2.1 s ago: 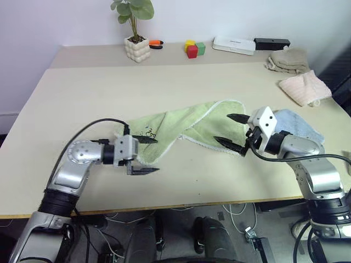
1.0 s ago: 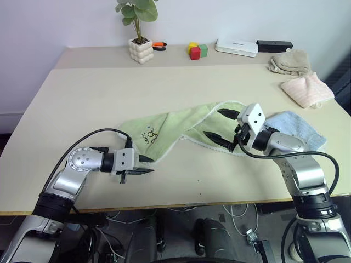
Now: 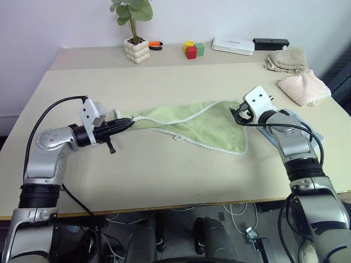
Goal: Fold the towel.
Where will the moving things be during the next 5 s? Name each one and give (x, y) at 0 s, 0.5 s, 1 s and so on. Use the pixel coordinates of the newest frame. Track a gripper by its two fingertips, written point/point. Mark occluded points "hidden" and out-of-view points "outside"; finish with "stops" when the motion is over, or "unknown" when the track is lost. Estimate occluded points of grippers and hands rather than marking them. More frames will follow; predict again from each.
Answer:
light green towel: (189, 124) (185, 127) (183, 128) (175, 114) (165, 97) (159, 89) (166, 114) (170, 129) (170, 131) (167, 128) (168, 128)
left gripper: (133, 119)/(135, 122) (114, 132)/(116, 134) (110, 138)/(112, 140) (104, 109)/(106, 111) (96, 73)/(98, 75) (90, 78)/(91, 81) (95, 126)/(96, 128) (92, 145)/(93, 148) (94, 138)/(95, 141) (98, 120)/(100, 123) (98, 115)/(105, 124)
right gripper: (243, 103)/(230, 108) (234, 105)/(227, 111) (226, 110)/(223, 113) (224, 92)/(221, 94) (222, 68)/(220, 70) (224, 73)/(224, 76) (230, 120)/(232, 123) (239, 141)/(241, 144) (237, 134)/(239, 137) (229, 115)/(230, 117) (228, 110)/(230, 119)

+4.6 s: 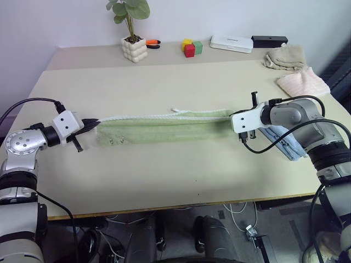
light green towel: (167, 128) (168, 127) (169, 127) (170, 127) (170, 127) (171, 127) (172, 127) (172, 127) (172, 127) (173, 127) (177, 127)
left gripper: (99, 119)/(101, 122) (98, 114)/(107, 125) (98, 110)/(112, 128) (107, 102)/(119, 115) (128, 95)/(133, 100) (133, 108)/(135, 109) (109, 107)/(118, 111) (109, 100)/(129, 111) (129, 107)/(142, 126) (140, 113)/(149, 136) (135, 116)/(146, 138)
right gripper: (229, 115)/(230, 117) (228, 109)/(229, 120) (226, 104)/(228, 123) (219, 103)/(220, 119) (209, 106)/(208, 112) (219, 111)/(216, 113) (238, 116)/(230, 116) (244, 124)/(236, 120) (242, 131)/(235, 122) (242, 134)/(236, 124) (245, 128)/(244, 125)

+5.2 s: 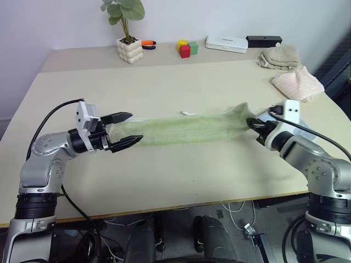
light green towel: (182, 128) (167, 127) (162, 128) (162, 128) (161, 128) (161, 129) (161, 129) (162, 129) (165, 129) (168, 128) (178, 127)
left gripper: (133, 115)/(144, 136) (132, 111)/(143, 133) (130, 115)/(141, 136) (130, 113)/(141, 134) (128, 117)/(139, 135) (122, 128)/(130, 138) (116, 140)/(121, 142) (118, 147)/(120, 143) (115, 147)/(119, 133) (118, 139)/(121, 132) (136, 122)/(138, 120)
right gripper: (248, 122)/(247, 119) (193, 118)/(190, 120) (173, 133)/(171, 135) (180, 121)/(168, 134) (191, 103)/(177, 116) (191, 104)/(177, 120) (190, 106)/(177, 124) (190, 109)/(179, 131) (190, 109)/(179, 131) (193, 107)/(181, 129) (222, 112)/(210, 133)

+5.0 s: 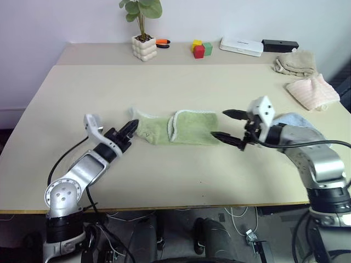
light green towel: (178, 127) (193, 122) (198, 124) (198, 124) (197, 125) (195, 127) (193, 128) (190, 127) (192, 127) (196, 127) (202, 125)
left gripper: (136, 122)/(138, 120) (200, 118)/(202, 119) (216, 129)/(224, 135) (215, 125)/(226, 142) (201, 113)/(211, 124) (189, 110)/(193, 113) (185, 111)/(190, 112) (160, 98)/(175, 96) (164, 125)/(170, 121) (183, 132)/(188, 126) (189, 131)/(192, 127)
right gripper: (222, 112)/(210, 133) (242, 109)/(228, 129) (253, 109)/(236, 128) (256, 90)/(237, 107) (241, 92)/(226, 102) (216, 112)/(211, 115) (210, 116)/(207, 118) (236, 92)/(217, 99) (231, 102)/(216, 120) (228, 103)/(215, 123) (232, 106)/(218, 126)

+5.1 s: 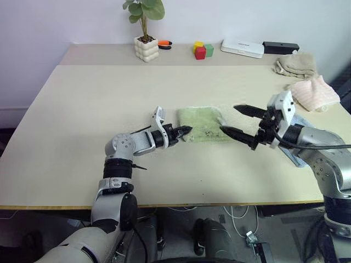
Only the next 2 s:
light green towel: (203, 124) (122, 104) (90, 114) (95, 115) (104, 113)
left gripper: (190, 131)/(192, 128) (117, 119)/(116, 115) (95, 128)/(93, 124) (112, 127)/(113, 120) (133, 122)/(138, 113)
right gripper: (233, 107)/(219, 127) (232, 112)/(221, 134) (223, 110)/(214, 132) stops

